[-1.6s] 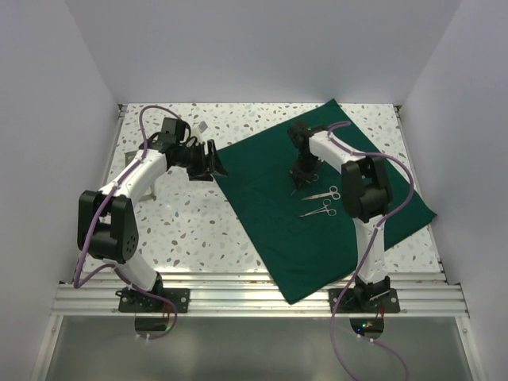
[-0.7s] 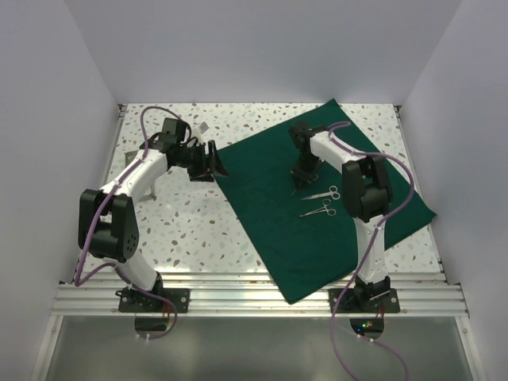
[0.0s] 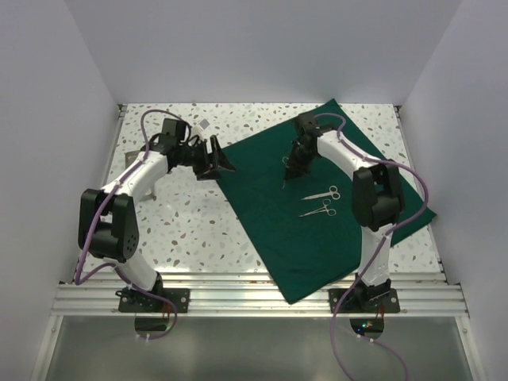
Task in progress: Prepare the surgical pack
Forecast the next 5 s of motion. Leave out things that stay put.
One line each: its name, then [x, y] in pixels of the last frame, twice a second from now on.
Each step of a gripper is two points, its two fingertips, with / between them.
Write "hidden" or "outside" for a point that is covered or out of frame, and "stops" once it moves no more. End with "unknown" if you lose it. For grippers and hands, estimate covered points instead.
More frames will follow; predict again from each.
steel forceps: [287, 169] [263, 175] [233, 177] [168, 166] hidden [137, 175] [137, 176] [136, 176] [136, 176] [136, 176] hidden
robot's left gripper: [222, 176]/[235, 169] [238, 176]/[248, 165] [242, 177]/[243, 176] [175, 163]/[175, 163] [128, 165]/[128, 165] [124, 170]/[135, 168] [135, 165]/[154, 159] [123, 173]/[131, 169] [136, 168]/[136, 168] [158, 176]/[167, 170] [180, 173]/[190, 168]
robot's right gripper: [287, 178]/[287, 178] [249, 185]/[249, 185] [242, 188]/[242, 188] [254, 195]/[265, 195] [272, 210]/[282, 210] [276, 204]/[286, 205] [309, 188]/[316, 191] [311, 191]/[318, 194] [310, 191]/[317, 194] [314, 202]/[322, 207] [307, 211]/[314, 216]

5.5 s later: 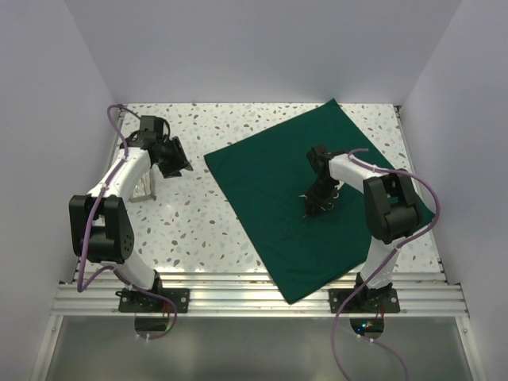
steel forceps: [319, 208] [313, 202] [308, 196] [286, 182] [255, 183] [174, 152] [140, 165] [140, 177] stops
robot's left gripper: [182, 174]/[192, 169] [182, 172]/[192, 167] [183, 173]/[193, 168] [226, 176]/[237, 167] [252, 179]/[257, 175] [171, 143]/[171, 143] [134, 165]/[134, 165] [128, 167]/[137, 166] [138, 164]/[155, 161] [167, 162]/[184, 158] [169, 162]/[186, 158]
robot's right gripper: [309, 214]/[311, 215] [310, 214]/[312, 216] [314, 215]/[314, 215] [279, 193]/[279, 193] [257, 193]/[257, 193] [272, 185]/[282, 186] [279, 193]/[290, 194] [281, 194]/[291, 196] [303, 182]/[312, 186] [317, 193]/[324, 197] [316, 192]/[323, 196]

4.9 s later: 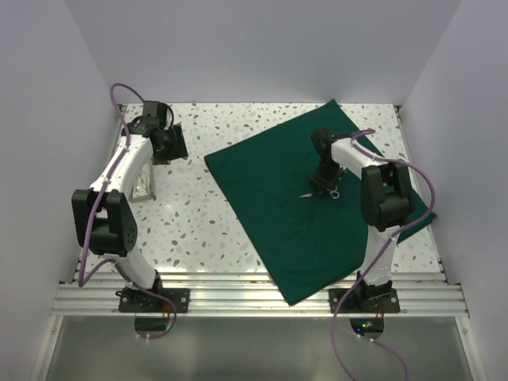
robot's left gripper: [169, 162]/[186, 158] [171, 162]/[188, 158] [196, 160]/[211, 153] [226, 160]/[241, 153] [224, 161]/[239, 155] stops
robot's right gripper: [316, 192]/[323, 196] [318, 194]/[318, 194] [311, 181]/[311, 181] [310, 187]/[317, 190] [308, 195]/[316, 198] [309, 195]/[317, 199] [312, 198]/[316, 200] [313, 197]/[314, 198] [310, 195]/[315, 197] [309, 192]/[316, 195] [306, 200]/[313, 203]

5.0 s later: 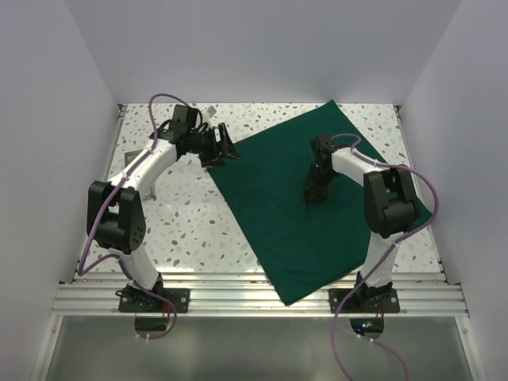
steel scissors: [314, 191] [314, 192] [305, 189] [292, 188] [286, 188] [285, 193] [285, 194] hidden hidden hidden [283, 194]
robot's left gripper: [226, 164]/[241, 157] [225, 167]/[240, 161] [227, 167]/[242, 160] [242, 174]/[254, 166] [275, 201]/[286, 189] [287, 193]/[296, 180] [260, 186]/[274, 176] [233, 180]/[249, 170] stops
robot's right gripper: [306, 200]/[313, 202] [312, 202]/[312, 202] [303, 196]/[303, 196] [295, 197]/[295, 197] [288, 197]/[288, 197] [287, 198]/[287, 198] [281, 196]/[288, 199] [277, 208]/[286, 208] [277, 213]/[286, 213] [282, 214]/[284, 213] [282, 212]/[284, 212]

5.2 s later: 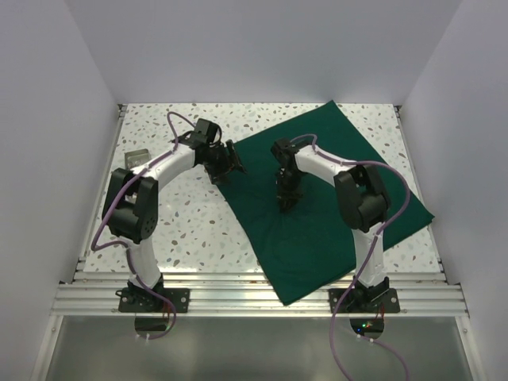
steel scissors: [283, 194] [283, 194] [283, 194] [283, 194] [283, 194] [283, 194] [284, 194] [279, 191] [274, 188] stops
robot's left gripper: [231, 182]/[246, 172] [232, 182]/[247, 173] [232, 182]/[247, 173] [232, 182]/[247, 172] [232, 182]/[247, 172] [232, 181]/[247, 172] [232, 181]/[247, 172] [246, 183]/[260, 171] [264, 198]/[276, 184] [269, 201]/[280, 188] [267, 204]/[277, 191]
robot's right gripper: [282, 210]/[285, 211] [282, 208]/[286, 208] [283, 202]/[289, 203] [281, 206]/[287, 207] [283, 205]/[289, 205] [282, 207]/[288, 208] [286, 211]/[286, 211] [278, 204]/[278, 204] stops

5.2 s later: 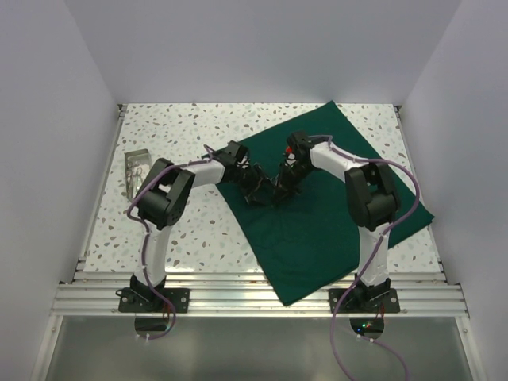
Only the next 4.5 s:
steel scissors: [275, 187] [273, 187] [270, 188] [230, 167] [165, 167] [145, 173] [144, 176] [140, 173] stops
robot's left gripper: [269, 203]/[279, 190] [274, 199]/[282, 190] [278, 194]/[278, 194] [248, 172]/[248, 172] [158, 168]/[158, 168] [136, 169]/[136, 169] [129, 172]/[138, 172] [113, 177]/[123, 176] [117, 180]/[124, 178] [123, 181]/[128, 179]
robot's right gripper: [273, 203]/[273, 203] [271, 202]/[271, 202] [274, 198]/[276, 199] [283, 180]/[291, 183] [284, 196]/[292, 199] [283, 197]/[292, 200] stops

